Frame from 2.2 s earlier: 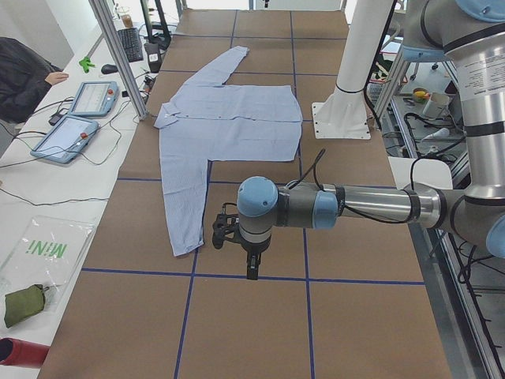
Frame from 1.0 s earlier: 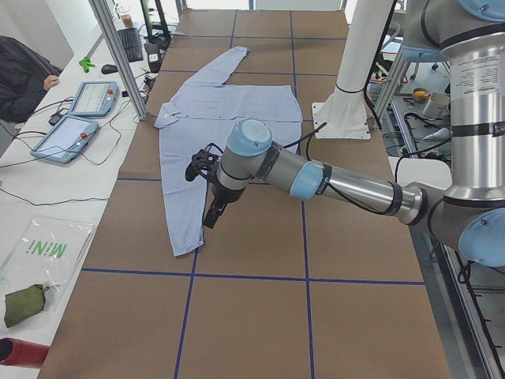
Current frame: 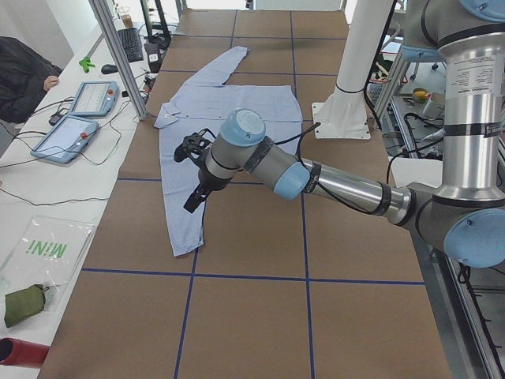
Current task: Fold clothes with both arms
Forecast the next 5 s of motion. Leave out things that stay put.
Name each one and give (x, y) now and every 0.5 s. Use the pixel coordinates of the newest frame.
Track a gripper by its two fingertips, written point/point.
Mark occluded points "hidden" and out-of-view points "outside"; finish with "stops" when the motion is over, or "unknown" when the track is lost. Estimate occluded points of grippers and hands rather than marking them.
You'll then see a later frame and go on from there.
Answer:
robot's right gripper: (246, 10)/(246, 4) (242, 30)/(244, 24) (243, 42)/(245, 37) (245, 48)/(246, 43) (246, 50)/(248, 45) (246, 51)/(247, 47) (245, 52)/(246, 50) (243, 48)/(243, 48) (226, 48)/(226, 48) (210, 67)/(210, 67) (205, 93)/(205, 93)

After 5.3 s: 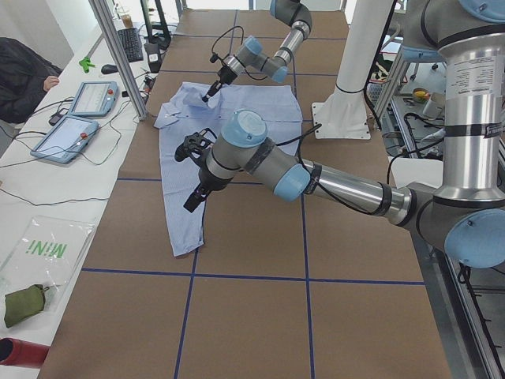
robot's left gripper: (190, 208)/(208, 188) (190, 211)/(209, 190) (189, 214)/(207, 193) (182, 216)/(203, 198) (185, 237)/(203, 217) (187, 245)/(199, 224) (189, 246)/(197, 226) (192, 247)/(197, 232) (195, 247)/(199, 234) (197, 240)/(198, 238) (200, 216)/(200, 216)
robot's right gripper: (203, 102)/(203, 102) (206, 113)/(206, 113) (206, 112)/(208, 103) (201, 93)/(205, 83) (209, 54)/(210, 45) (216, 23)/(215, 17) (223, 9)/(220, 3) stops

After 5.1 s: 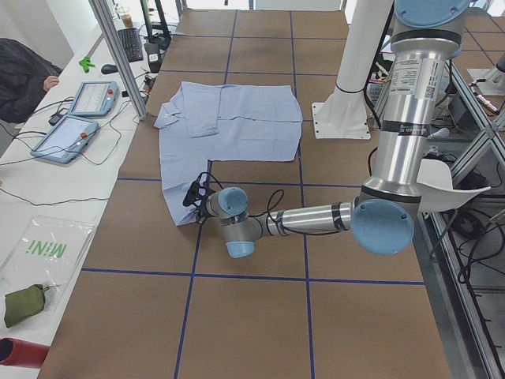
light blue striped shirt: (219, 133) (221, 131) (224, 128) (227, 125) stops
robot's left gripper: (199, 208)/(199, 208) (189, 163)/(189, 163) (198, 125)/(198, 125) (208, 97)/(208, 97) (217, 87)/(217, 87) (225, 90)/(225, 89) (232, 94)/(237, 84) (237, 97)/(246, 85) (244, 111)/(254, 99) (254, 135)/(262, 120) (272, 151)/(275, 134)
robot's right gripper: (226, 7)/(223, 1) (226, 7)/(223, 1) (227, 7)/(224, 1) (227, 7)/(224, 1) (227, 7)/(224, 1) (227, 8)/(225, 2) (227, 7)/(225, 1) (234, 12)/(233, 6) (246, 31)/(246, 26) (265, 53)/(266, 48) (276, 65)/(276, 59)

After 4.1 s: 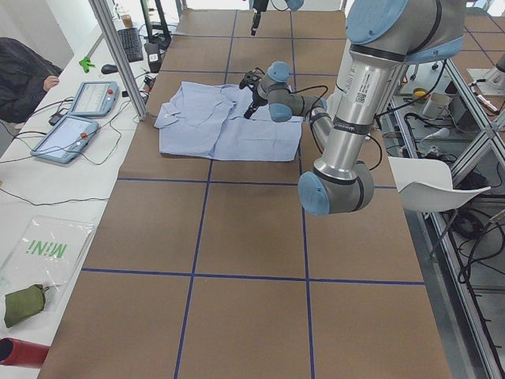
robot's left gripper: (246, 117)/(256, 104) (259, 140)/(264, 124) (277, 153)/(279, 137) (284, 157)/(284, 149) (287, 161)/(287, 154) (289, 163)/(289, 155) (291, 163)/(292, 155) (292, 161)/(292, 155) (292, 162)/(292, 156) (292, 158)/(292, 158) (291, 150)/(291, 150)
robot's right gripper: (252, 36)/(252, 32) (270, 59)/(270, 54) (276, 66)/(277, 60) stops

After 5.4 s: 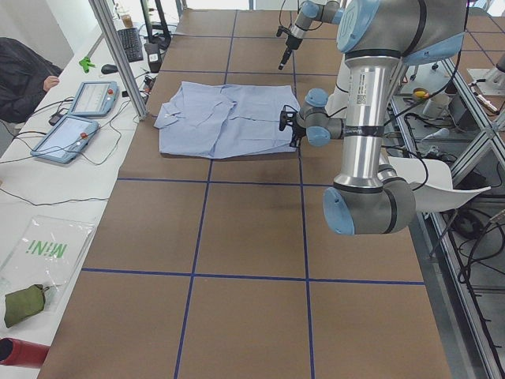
light blue striped shirt: (229, 120) (229, 120) (229, 120) (229, 120) (229, 120) (229, 120) (231, 119) (234, 115) (238, 112) (237, 111) (229, 112)
robot's left gripper: (291, 146)/(291, 146) (289, 143)/(289, 143) (289, 142)/(289, 142) (289, 141)/(289, 141) (289, 141)/(289, 141) (288, 140)/(288, 140) (289, 136)/(289, 136) (297, 116)/(297, 116) (295, 105)/(295, 105) (257, 107)/(257, 107) (228, 101)/(228, 101)
robot's right gripper: (279, 70)/(282, 65) (285, 77)/(286, 74) (286, 87)/(287, 84) (287, 88)/(288, 85) (288, 89)/(289, 85) (289, 88)/(289, 86) (289, 86)/(289, 86) (298, 58)/(298, 58) (294, 45)/(294, 45) (269, 38)/(269, 38) (240, 43)/(240, 43)

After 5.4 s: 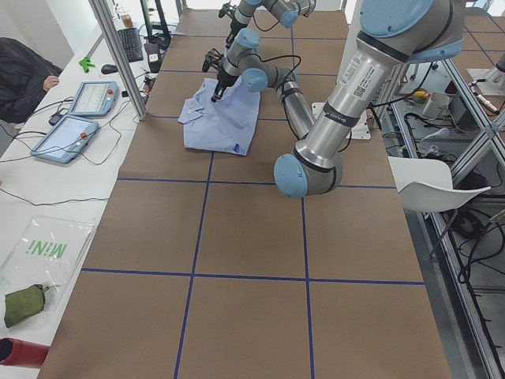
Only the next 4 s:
robot's left gripper: (212, 102)/(212, 102) (199, 123)/(199, 123) (193, 133)/(193, 133) (190, 131)/(190, 131) (187, 132)/(188, 132) (186, 137)/(192, 129) (207, 146)/(217, 132) (230, 153)/(238, 139) (238, 153)/(243, 143)
robot's right gripper: (227, 49)/(227, 49) (217, 60)/(217, 60) (208, 66)/(208, 65) (206, 63)/(206, 63) (206, 64)/(206, 64) (206, 67)/(208, 61) (207, 66)/(210, 57) stops

